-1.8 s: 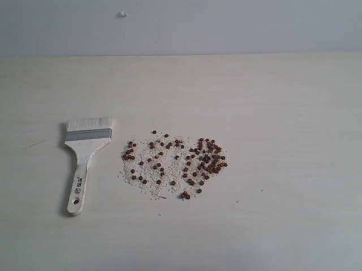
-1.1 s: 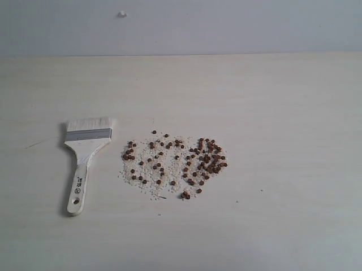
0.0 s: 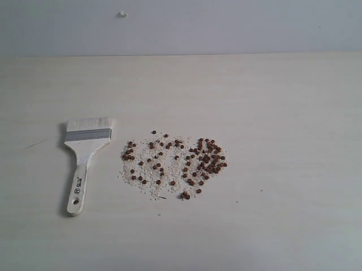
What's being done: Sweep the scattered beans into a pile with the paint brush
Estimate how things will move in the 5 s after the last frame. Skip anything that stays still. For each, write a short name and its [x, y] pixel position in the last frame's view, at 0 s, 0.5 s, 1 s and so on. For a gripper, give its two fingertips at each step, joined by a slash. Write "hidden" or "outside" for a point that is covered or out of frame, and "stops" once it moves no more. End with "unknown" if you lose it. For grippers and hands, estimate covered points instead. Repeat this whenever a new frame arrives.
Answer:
robot's left gripper: outside outside [63, 141]/[65, 141] [58, 162]/[92, 160] [63, 173]/[94, 169] [72, 175]/[97, 172] [69, 171]/[95, 170] [67, 172]/[93, 171] [69, 173]/[95, 172] stops

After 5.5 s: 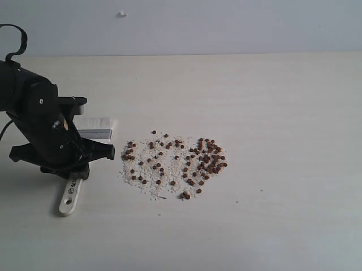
white paint brush: [83, 156] [83, 147] [85, 137] [89, 127] [91, 118] [93, 108] [94, 100] [98, 99] [107, 100] [117, 100] [124, 102]
robot's left gripper: [73, 177]/[92, 176] [69, 159]/[86, 162] [67, 144]/[84, 148] [73, 127]/[90, 132] [75, 112]/[92, 117] [74, 100]/[91, 105] [76, 91]/[93, 96] [82, 88]/[98, 92] [92, 90]/[109, 93] [107, 91]/[123, 93] [111, 91]/[127, 93]
robot's right gripper: outside outside outside outside outside [312, 32]/[315, 30] [184, 108]/[198, 83] [125, 120]/[137, 92] [120, 122]/[133, 96] [122, 118]/[136, 94] [127, 111]/[133, 100]

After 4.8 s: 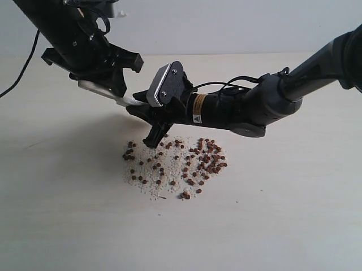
white paint brush: [123, 100] [126, 105] [120, 69] [147, 69] [142, 72] [139, 73] [135, 75] [133, 76] [131, 78] [130, 78] [126, 79]
robot's left gripper: [111, 91]/[127, 93] [106, 55]/[141, 60] outside outside outside outside outside outside outside outside outside
robot's right gripper: [127, 111]/[133, 99] [128, 112]/[130, 107] [115, 72]/[118, 69] [140, 61]/[142, 62] [136, 64]/[138, 64] [129, 68]/[131, 67] [129, 68]/[131, 67] [124, 71]/[126, 70] [125, 71]/[127, 71] [125, 72]/[127, 71] [112, 42]/[119, 38]

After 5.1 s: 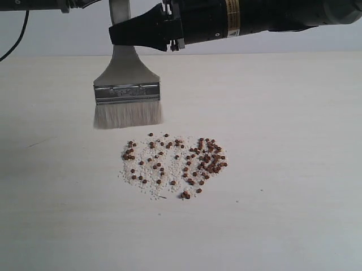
white paint brush: [125, 80] [128, 81] [131, 81] [170, 61] [229, 32] [236, 31] [206, 48] [264, 35] [328, 51] [333, 82] [276, 102]
robot's left gripper: outside outside outside outside [32, 7]/[32, 7] outside outside outside outside stops
robot's right gripper: [110, 35]/[117, 31] [106, 14]/[114, 13] [110, 14]/[112, 14] [158, 16]/[163, 16] outside outside outside outside outside [332, 8]/[341, 5] [288, 34]/[295, 31]

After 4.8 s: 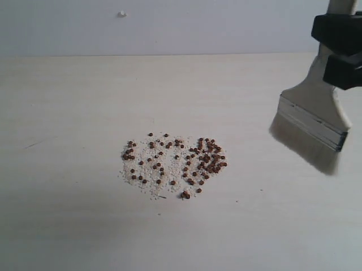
white paint brush: [319, 102] [212, 103] [124, 108] [115, 128] [148, 126] [153, 125] [104, 141] [126, 155] [154, 148] [112, 107] [167, 107]
brown beans and white grains: [175, 164] [175, 164] [175, 164] [175, 164] [177, 164] [181, 165] [181, 165] [182, 165] [188, 164] stops
robot's right gripper: [312, 24]/[319, 21] [209, 38]/[216, 34] [123, 58]/[130, 59] [128, 86]/[134, 88] [165, 87]/[171, 89] [173, 77]/[179, 78] [102, 89]/[109, 89] [118, 108]/[125, 108] [147, 101]/[153, 100] [75, 56]/[83, 52] [120, 72]/[126, 66]

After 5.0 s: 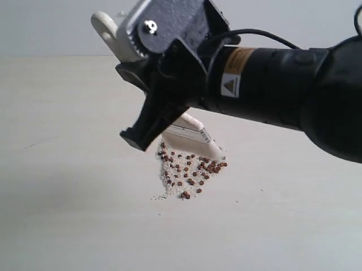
white paint brush: [167, 107] [149, 113] [156, 167] [166, 149] [183, 115] [204, 88] [214, 107] [224, 125] [200, 127] [188, 123] [182, 119]
brown beans and white grains: [189, 163] [189, 163] [189, 163] [190, 162] [191, 161] [191, 160] [190, 160] [190, 160] [183, 162] stops
robot's right gripper: [120, 72]/[126, 66] [124, 62]/[127, 57] [141, 129]/[144, 127] [160, 102]/[164, 101] [163, 70]/[167, 69] [255, 30]/[261, 28] [266, 52]/[274, 50] [229, 92]/[235, 90] [176, 88]/[182, 87] [192, 45]/[199, 42] [184, 67]/[189, 64]

